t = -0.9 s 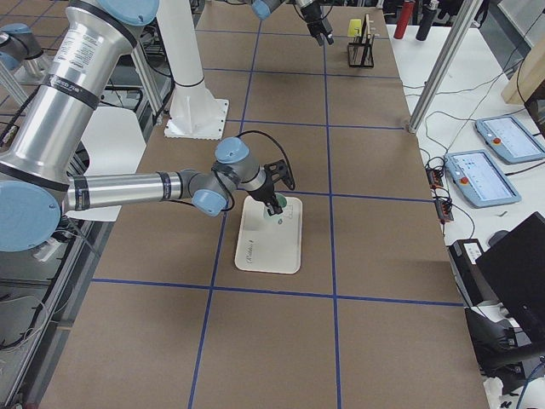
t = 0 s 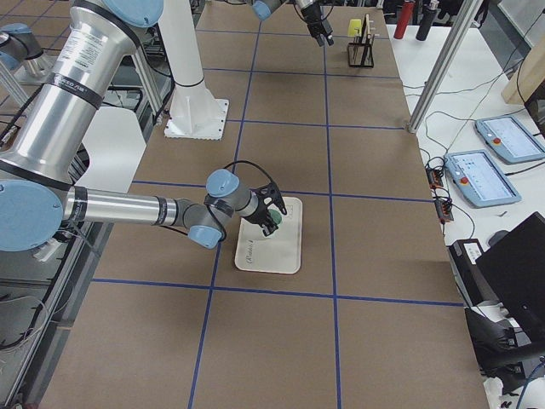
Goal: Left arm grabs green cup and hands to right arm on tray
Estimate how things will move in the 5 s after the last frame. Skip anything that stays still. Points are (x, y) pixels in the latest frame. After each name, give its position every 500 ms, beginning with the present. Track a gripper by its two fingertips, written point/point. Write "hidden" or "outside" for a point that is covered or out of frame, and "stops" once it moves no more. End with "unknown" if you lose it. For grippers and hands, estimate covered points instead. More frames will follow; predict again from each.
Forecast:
robot's left gripper: (324, 46)/(333, 46) (324, 47)/(333, 46) (324, 47)/(333, 47) (325, 46)/(334, 45) (329, 37)/(335, 41) (327, 20)/(329, 29) (321, 8)/(321, 17) (318, 1)/(317, 9) outside/(310, 7) (307, 0)/(305, 8) outside/(308, 1)
robot's right gripper: (276, 227)/(276, 228) (277, 223)/(278, 226) (273, 214)/(280, 230) (274, 200)/(283, 221) (287, 194)/(294, 219) (289, 202)/(296, 228) (294, 218)/(301, 244) (294, 223)/(302, 249) (285, 232)/(290, 260) (279, 247)/(282, 277) (278, 264)/(281, 294)

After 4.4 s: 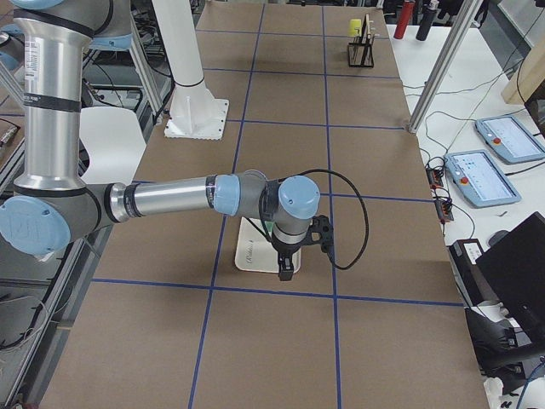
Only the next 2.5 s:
robot's left gripper: (307, 0)/(305, 8) outside/(307, 2) outside stops
robot's right gripper: (279, 245)/(282, 275) (278, 263)/(281, 294) (279, 262)/(280, 293) (281, 258)/(281, 290) (286, 258)/(289, 289) (287, 258)/(291, 289)

